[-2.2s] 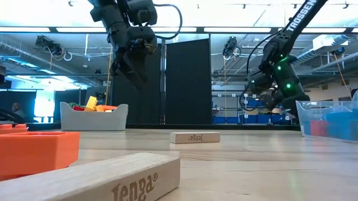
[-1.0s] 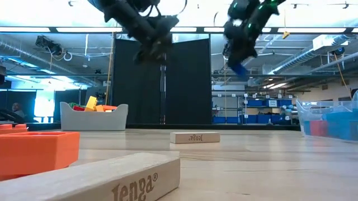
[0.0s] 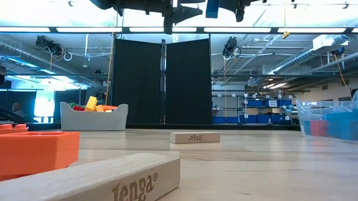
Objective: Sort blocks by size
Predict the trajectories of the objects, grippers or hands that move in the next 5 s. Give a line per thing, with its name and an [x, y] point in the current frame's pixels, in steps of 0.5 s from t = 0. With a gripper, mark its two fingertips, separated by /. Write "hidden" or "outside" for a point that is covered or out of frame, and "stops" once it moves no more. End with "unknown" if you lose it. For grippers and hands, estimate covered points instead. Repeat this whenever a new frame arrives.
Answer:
blue toy brick: [213, 7] [203, 7] [199, 9] [157, 47] [122, 86] [112, 98] [108, 104] stops
robot's left gripper: [203, 11]/outside [204, 13]/[207, 2] [205, 10]/[206, 5] [170, 45]/[173, 41] [122, 89]/[125, 88] [106, 99]/[112, 100] [121, 74]/[129, 72] [118, 36]/[128, 29] [105, 41]/[108, 29] [102, 47]/[93, 28] [95, 40]/[84, 19]
robot's right gripper: outside/[209, 3] outside outside [208, 5]/[213, 24] [211, 14]/[217, 32] [210, 10]/[216, 28] [210, 7]/[216, 26] [200, 17]/[202, 33] [184, 26]/[182, 39] [182, 70]/[181, 79] [184, 92]/[178, 94]

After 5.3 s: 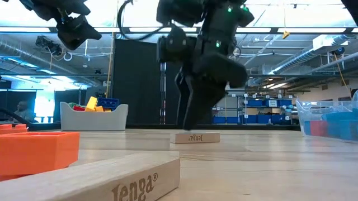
wooden Jenga block: [195, 137] [198, 115] [200, 93] [189, 51] [175, 3] [172, 4] [170, 5] [145, 7] [65, 25] hidden hidden
robot's left gripper: [98, 37]/[87, 14] [99, 35]/[88, 12] [103, 34]/[93, 10] [135, 7]/outside [157, 12]/outside [167, 11]/outside [172, 5]/outside outside [89, 36]/[91, 32] outside outside
robot's right gripper: [186, 125]/[179, 121] [191, 145]/[188, 141] [196, 112]/[197, 112] [178, 18]/[183, 20] [170, 4]/[174, 3] [167, 6]/[170, 5] [165, 8]/[170, 6] [192, 29]/[202, 27] [215, 60]/[223, 56] [209, 64]/[218, 61] [209, 64]/[217, 61]

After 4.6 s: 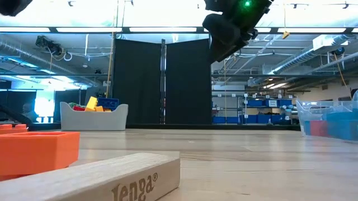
orange toy brick: [34, 154] [34, 154] [34, 154] [34, 154] [34, 154] [34, 154] [33, 153] [46, 144] [137, 94] [260, 75] [340, 97]
robot's left gripper: outside outside outside outside outside outside outside outside outside outside [29, 35]/[30, 12]
robot's right gripper: [208, 64]/[218, 61] [209, 65]/[217, 62] [204, 62]/[210, 64] [173, 11]/[173, 25] [119, 20]/[126, 44] outside/[47, 94] outside/[42, 147] [0, 160]/[30, 154] [121, 95]/[125, 96] [253, 73]/[256, 74] [334, 108]/[350, 113]

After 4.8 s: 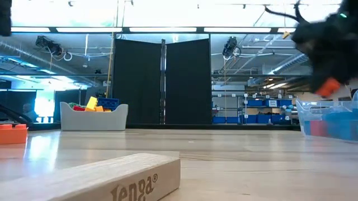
orange toy brick: [327, 87] [355, 109] stops
long orange toy brick: [7, 135] [7, 135] [7, 135] [7, 135] [7, 135] [7, 135] [19, 134] [55, 133] [77, 132] stops
robot's left gripper: outside [50, 34]/[56, 12] [98, 27]/[102, 3] [87, 40]/[80, 29] [75, 67]/[57, 58] [35, 96]/[33, 92] [6, 125]/[9, 123] [59, 125]/[66, 124] [112, 100]/[118, 95] [98, 99]/[96, 95] [102, 97]/[98, 96]
robot's right gripper: [308, 91]/[318, 95] [335, 103]/[351, 110] [292, 36]/[297, 52] [256, 6]/[257, 24] [250, 33]/[251, 45] [241, 40]/[244, 51] [241, 40]/[244, 51] [241, 40]/[244, 51] [243, 39]/[244, 50] stops

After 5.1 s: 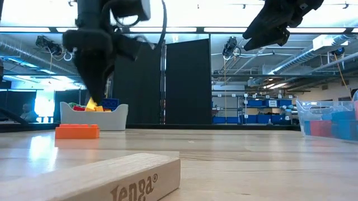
long orange toy brick: [77, 132] [77, 132] [73, 132] [93, 112] [100, 93] [90, 87] [82, 97] [77, 106] stops
robot's left gripper: [102, 101]/[99, 100] [81, 123]/[76, 123] [70, 138]/[66, 140] [83, 131]/[84, 131] [103, 85]/[109, 81] [86, 90]/[94, 88] [78, 95]/[91, 94] [91, 84]/[104, 82] [123, 57]/[131, 48] [129, 48]/[133, 35] [129, 36]/[125, 22]
robot's right gripper: [243, 39]/[244, 50] [243, 39]/[244, 50] [242, 38]/[243, 49] [238, 39]/[240, 50] [234, 35]/[237, 47] [218, 24]/[223, 38] [216, 28]/[222, 41] [216, 29]/[222, 41] [216, 27]/[220, 38] [217, 15]/[216, 26] outside/[220, 11]

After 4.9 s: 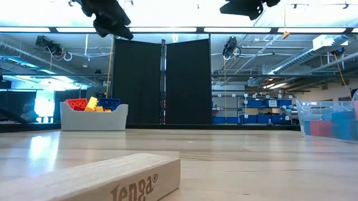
wooden Jenga block: [95, 184] [95, 184] [95, 184] [95, 184] [115, 179] [199, 153] [237, 84] [234, 38] [204, 6] [200, 10] [196, 15]
robot's left gripper: [133, 39]/[131, 26] [106, 28]/[90, 8] [81, 14]/outside outside outside outside outside outside [177, 7]/outside [192, 14]/outside [201, 13]/[204, 10]
robot's right gripper: [223, 1]/[219, 13] outside [174, 15]/[153, 33] [124, 148]/[92, 117] [182, 186]/[154, 168] [238, 151]/[226, 145] [274, 91]/[267, 90] [235, 26]/[235, 33] [208, 21]/[211, 24] [207, 25]/[209, 27] [205, 22]/[208, 26]

